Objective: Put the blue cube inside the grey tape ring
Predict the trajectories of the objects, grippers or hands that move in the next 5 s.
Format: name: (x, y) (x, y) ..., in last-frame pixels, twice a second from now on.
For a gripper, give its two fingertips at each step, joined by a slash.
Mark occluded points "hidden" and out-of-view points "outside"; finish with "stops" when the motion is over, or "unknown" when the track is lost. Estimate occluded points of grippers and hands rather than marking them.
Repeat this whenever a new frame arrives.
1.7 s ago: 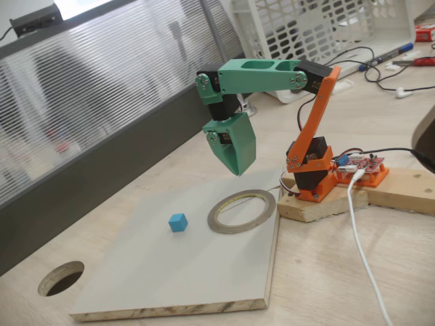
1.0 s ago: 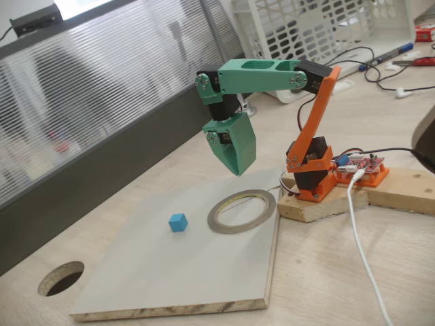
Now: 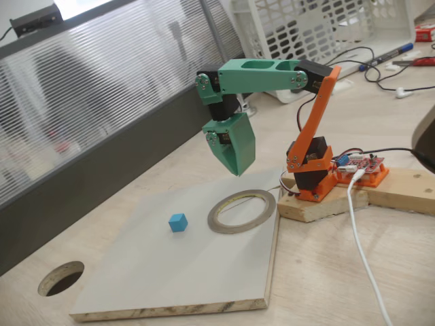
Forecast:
gripper: (247, 182)/(248, 181) (248, 197)/(248, 196) (190, 217)/(191, 216) (186, 220)/(187, 219) (186, 220)/(187, 219) (187, 221)/(192, 214) (179, 210)/(209, 173) (182, 213)/(212, 174) (189, 229)/(216, 187) (194, 233)/(217, 198) (184, 245)/(194, 232)

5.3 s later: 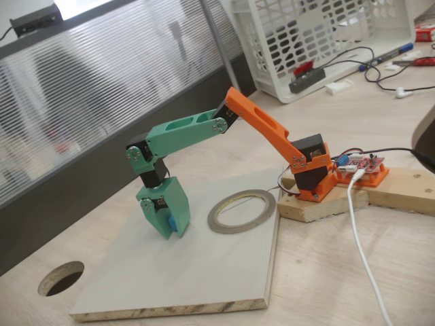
blue cube: (175, 222) (175, 222) (174, 218) (169, 197) (176, 179) (205, 168) (219, 168) (229, 172) (234, 177) (238, 191) (240, 195)
gripper: (183, 244)/(188, 237) (183, 244)/(188, 237) (183, 244)/(187, 238) (175, 226)/(177, 224) (184, 209)/(186, 207) (213, 191)/(216, 189) (239, 200)/(241, 198) (238, 200)/(241, 198) (245, 203)/(247, 201) (257, 203)/(275, 181) (257, 200)/(279, 172)

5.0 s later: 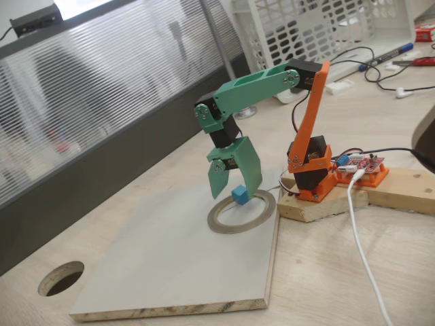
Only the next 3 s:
gripper: (257, 200)/(279, 171) (247, 167)/(271, 141) (248, 170)/(268, 149) (243, 172)/(244, 171) (240, 181)/(241, 180) (238, 185)/(239, 184) (239, 185)/(240, 184)

